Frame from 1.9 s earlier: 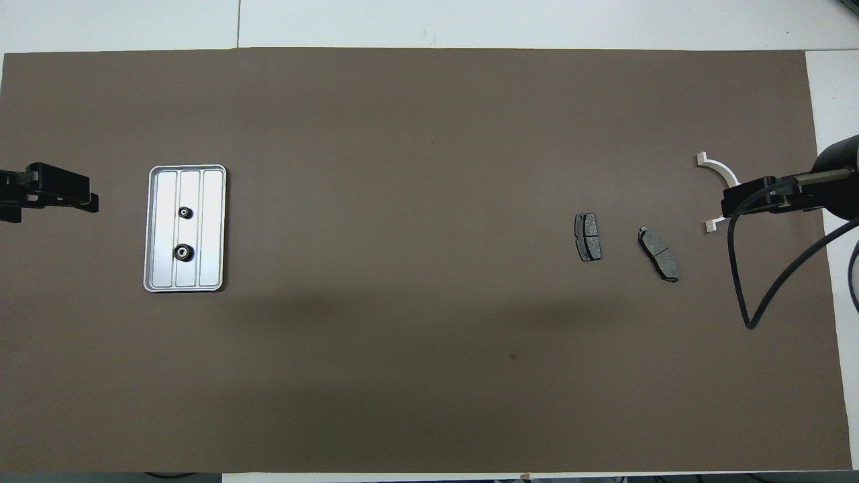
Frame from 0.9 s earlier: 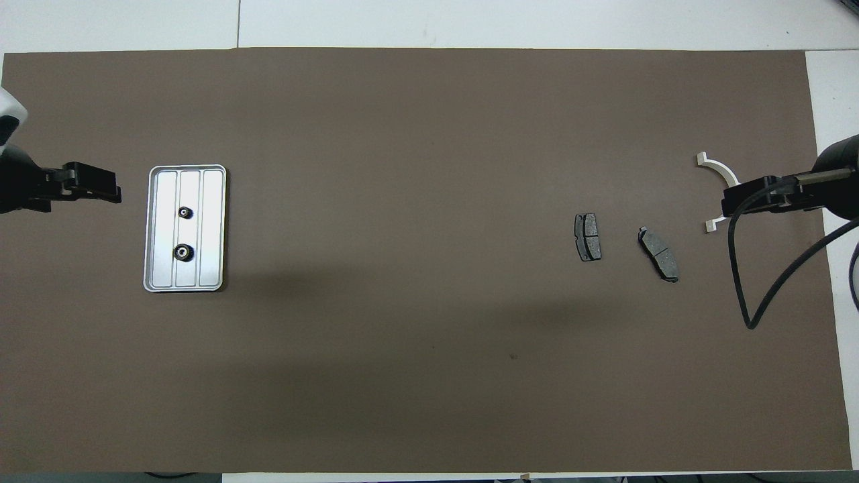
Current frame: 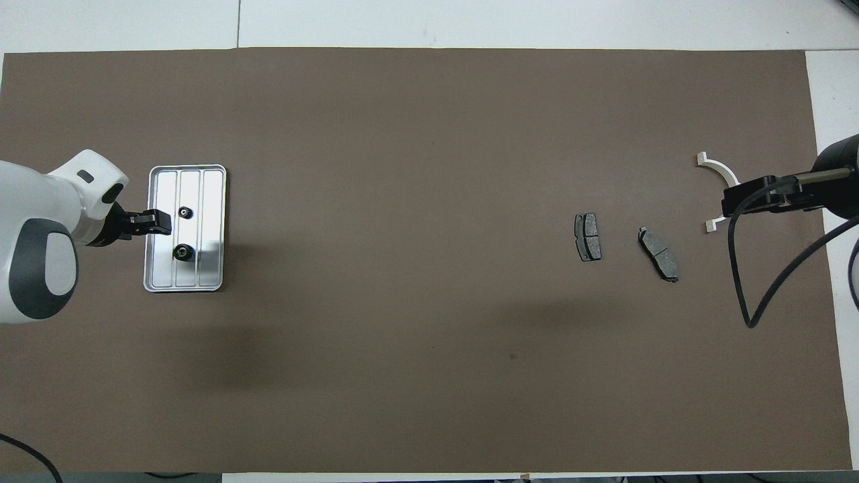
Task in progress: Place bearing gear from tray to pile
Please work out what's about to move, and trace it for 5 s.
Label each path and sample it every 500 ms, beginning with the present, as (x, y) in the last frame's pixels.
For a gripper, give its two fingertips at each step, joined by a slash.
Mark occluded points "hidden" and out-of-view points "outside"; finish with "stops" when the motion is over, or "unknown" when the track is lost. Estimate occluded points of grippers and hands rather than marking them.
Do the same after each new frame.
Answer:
larger black bearing gear: (184, 252) (184, 252) (184, 252) (184, 252) (210, 227) hidden hidden hidden (389, 224) stops
robot's left gripper: (164, 227)/(127, 232) (185, 238)/(150, 242) (194, 241)/(165, 245) (194, 245)/(171, 249) (212, 221)/(195, 226) (328, 195)/(312, 204) (396, 216)/(381, 224) (396, 213)/(373, 225) (325, 183)/(281, 203) (218, 185)/(172, 198) (202, 199)/(171, 204)
robot's right gripper: (805, 202)/(729, 208) (808, 203)/(733, 208) (807, 203)/(732, 208) (803, 204)/(730, 208) (806, 204)/(733, 207) (805, 204)/(732, 207) (782, 202)/(711, 207) (763, 194)/(695, 201) (721, 187)/(654, 193) (595, 196)/(535, 190) (492, 213)/(440, 198)

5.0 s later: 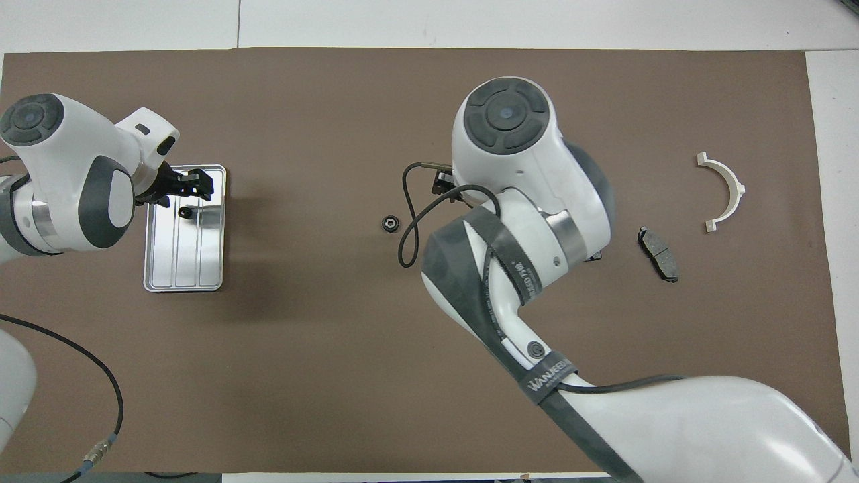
smaller black bearing gear: (185, 212) (185, 212) (185, 212) (185, 212) (181, 213) (163, 213) (152, 210) (164, 205) hidden hidden hidden
robot's left gripper: (202, 200)/(172, 204) (200, 205)/(171, 209) (194, 209)/(170, 213) (194, 209)/(173, 212) (190, 210)/(179, 212) (167, 208)/(154, 210) (161, 206)/(147, 208) (168, 201)/(155, 205) (259, 189)/(247, 195) (376, 197)/(366, 202) (379, 199)/(369, 205)
robot's right gripper: (488, 213)/(437, 199) (442, 220)/(397, 203) (425, 227)/(382, 209) (415, 230)/(373, 213) (416, 227)/(378, 210) (412, 227)/(380, 213) (402, 223)/(383, 215) (422, 206)/(406, 201) (529, 144)/(510, 142) (604, 136)/(587, 136) (606, 150)/(589, 150)

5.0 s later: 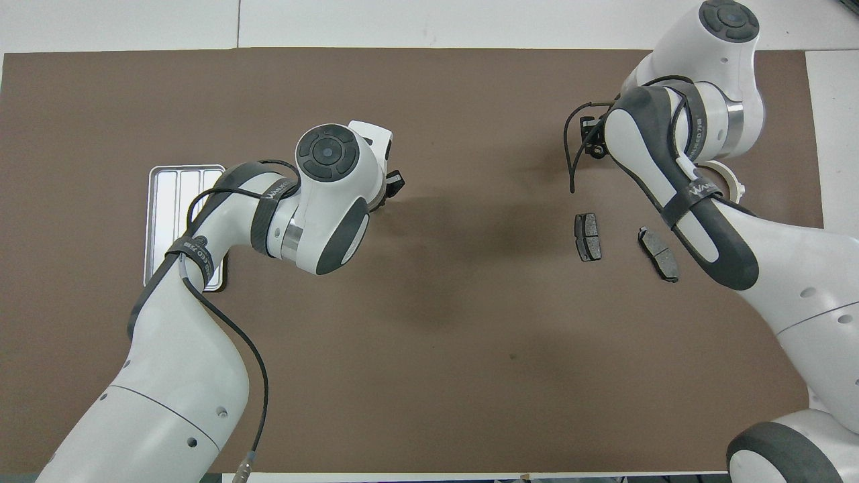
robot's left gripper: (379, 200)/(369, 205) (383, 207)/(373, 212) (383, 207)/(373, 212) (392, 197)/(359, 216) (294, 166)/(246, 195) (133, 199)/(68, 226) (124, 214)/(57, 235) (111, 213)/(44, 234) (115, 214)/(48, 234) stops
robot's right gripper: (606, 151)/(589, 151) (611, 148)/(594, 148) (611, 149)/(592, 149) (627, 148)/(582, 149) (572, 160)/(524, 152) (468, 190)/(424, 168) (419, 213)/(379, 187) (406, 222)/(369, 197) (399, 226)/(368, 206) (384, 220)/(373, 214) (384, 221)/(373, 214)

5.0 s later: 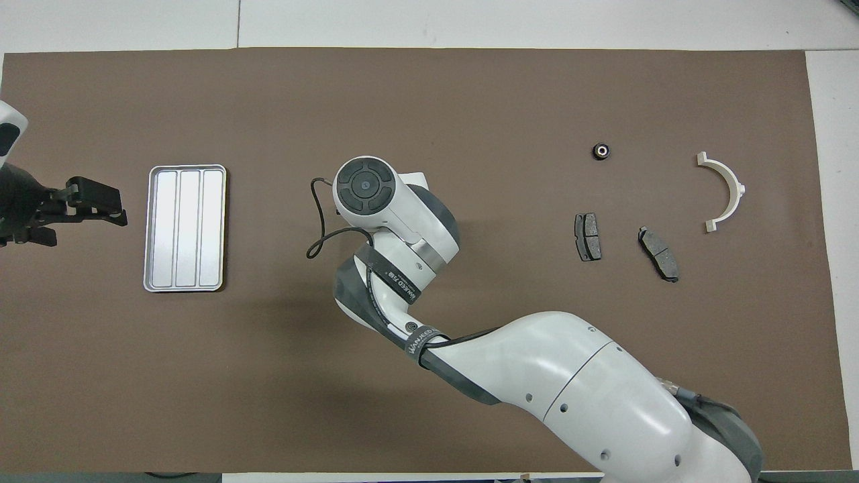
robot's left gripper: (118, 217)/(51, 237) (117, 217)/(50, 237) (118, 217)/(50, 231) (116, 211)/(48, 219) (122, 212)/(54, 215) stops
robot's right gripper: (384, 221)/(374, 214) (413, 200)/(401, 194) (517, 134)/(503, 131) (628, 110)/(613, 110) (674, 134)/(660, 134) (659, 145)/(646, 145) (659, 147)/(642, 147) (704, 144)/(651, 143) (777, 130)/(707, 135) (848, 142)/(766, 151) (825, 197)/(747, 206)

